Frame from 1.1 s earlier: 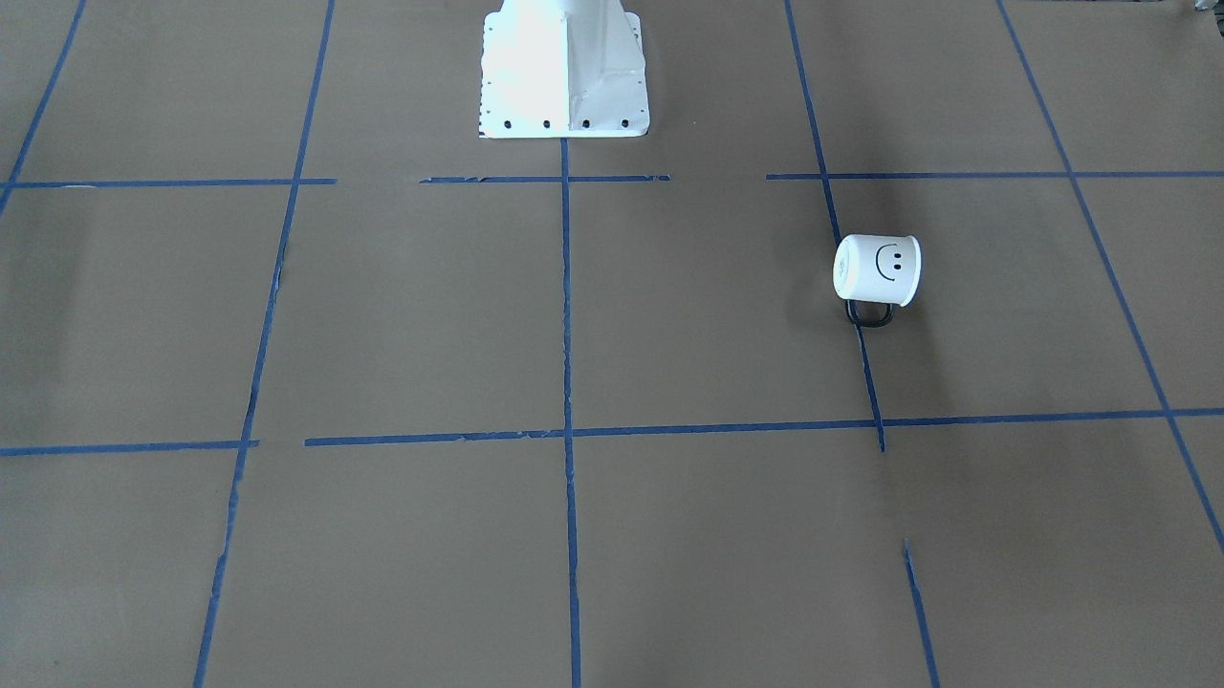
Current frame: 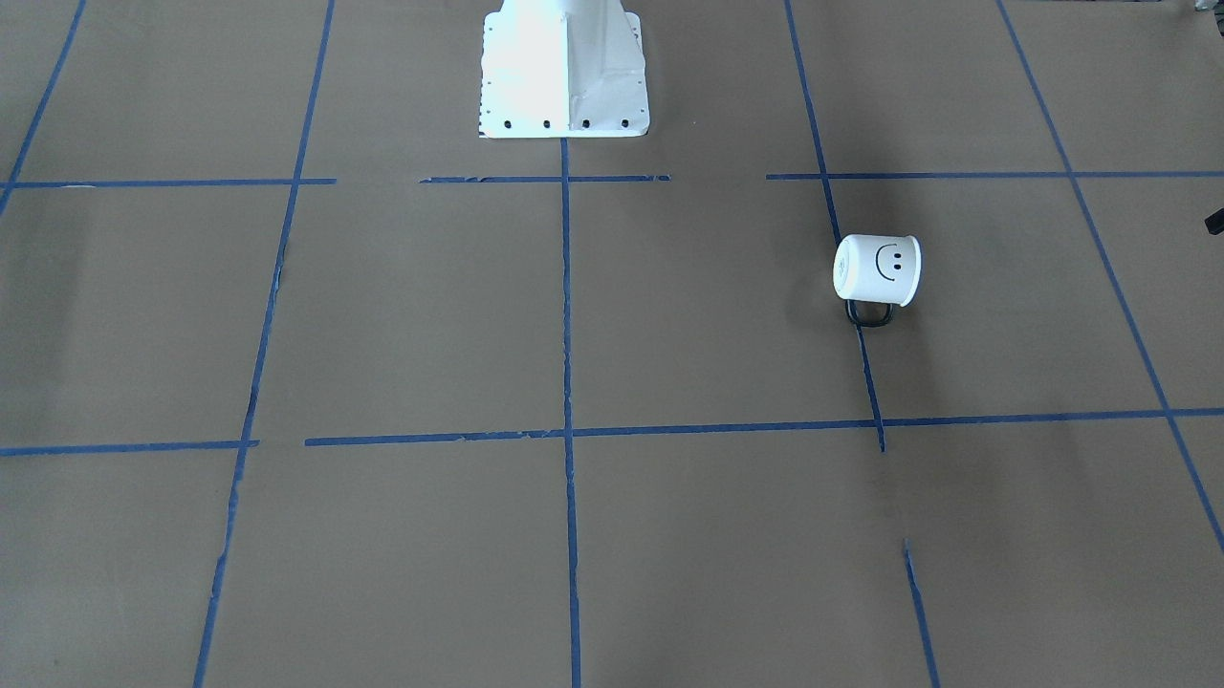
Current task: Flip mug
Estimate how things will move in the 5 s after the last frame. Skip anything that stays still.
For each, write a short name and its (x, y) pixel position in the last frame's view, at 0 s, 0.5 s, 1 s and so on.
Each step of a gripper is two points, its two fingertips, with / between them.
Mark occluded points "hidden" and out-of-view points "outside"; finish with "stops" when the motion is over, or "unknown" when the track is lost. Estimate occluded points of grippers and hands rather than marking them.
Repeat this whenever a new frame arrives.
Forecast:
white smiley mug with black handle: (876, 271) (876, 271) (876, 271) (876, 271) (876, 271) (875, 271) (874, 270) (872, 270) (836, 267) (786, 270) (726, 278)
robot's left gripper: outside/(1212, 229) outside/(1167, 238) (1134, 252)/(1076, 233) (1043, 277)/(990, 267) (964, 269)/(924, 252) (935, 281)/(901, 255) (913, 287)/(887, 254) (874, 269)/(862, 235) (825, 256)/(823, 245) (777, 245)/(777, 244) (711, 256)/(710, 255)

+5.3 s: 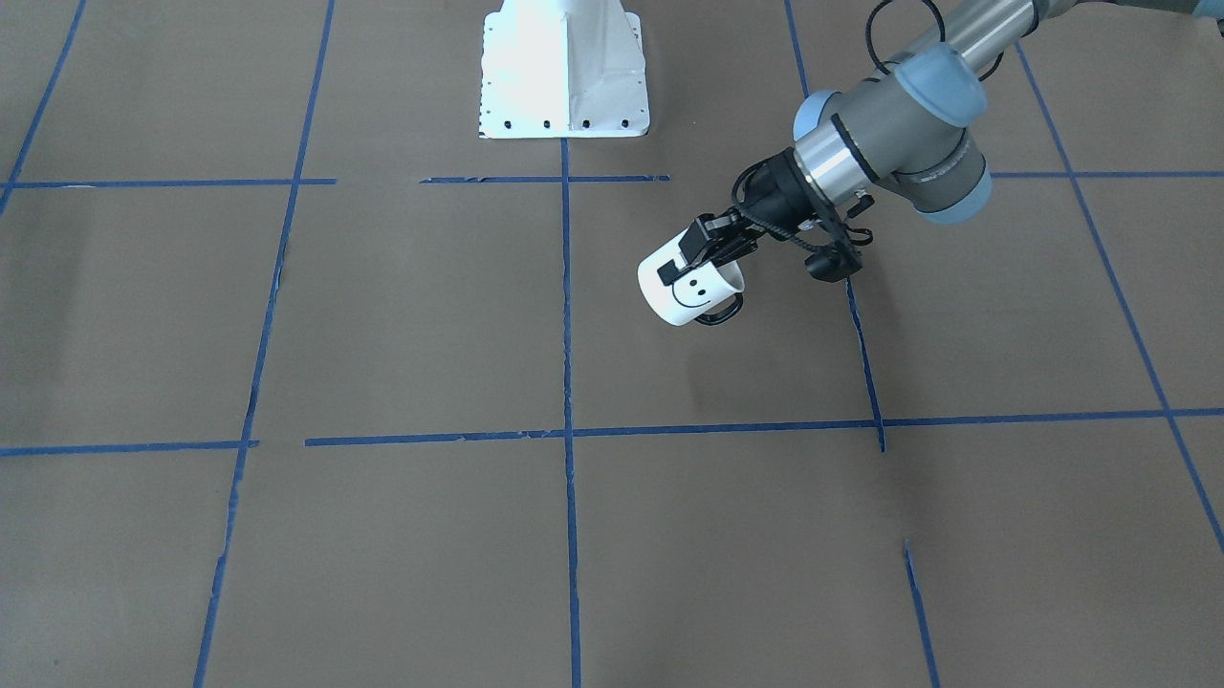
white smiley mug with black handle: (690, 283) (629, 288) (584, 290) (571, 288) stops
robot's left gripper: (664, 281)/(663, 281) (586, 309)/(583, 310) (551, 303)/(548, 304) (546, 301)/(537, 305) (566, 258)/(513, 272) (753, 246)/(678, 248) (1047, 257)/(963, 249) outside/(1203, 245) outside stops

